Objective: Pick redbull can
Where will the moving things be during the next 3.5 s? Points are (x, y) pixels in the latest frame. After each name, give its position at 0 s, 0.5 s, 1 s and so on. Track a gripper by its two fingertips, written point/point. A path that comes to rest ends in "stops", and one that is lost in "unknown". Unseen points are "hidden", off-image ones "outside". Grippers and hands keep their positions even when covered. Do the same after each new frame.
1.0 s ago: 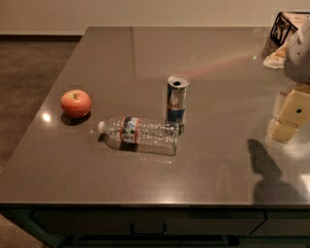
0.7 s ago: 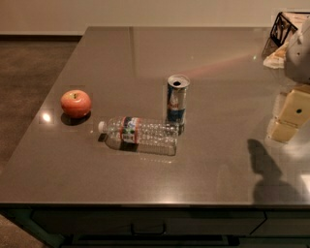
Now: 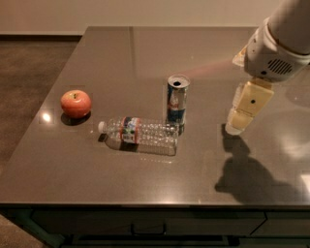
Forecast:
Red Bull can: (177, 100) (177, 100) (177, 100) (177, 100) (177, 100) (178, 97) (182, 89) (189, 68)
robot gripper: (232, 132)/(234, 62) (212, 126)/(216, 64) (192, 119)/(198, 67) (177, 113)/(183, 71) (172, 105)/(176, 76) (170, 96)/(172, 77) (174, 85)/(174, 69) (182, 62)/(182, 45)

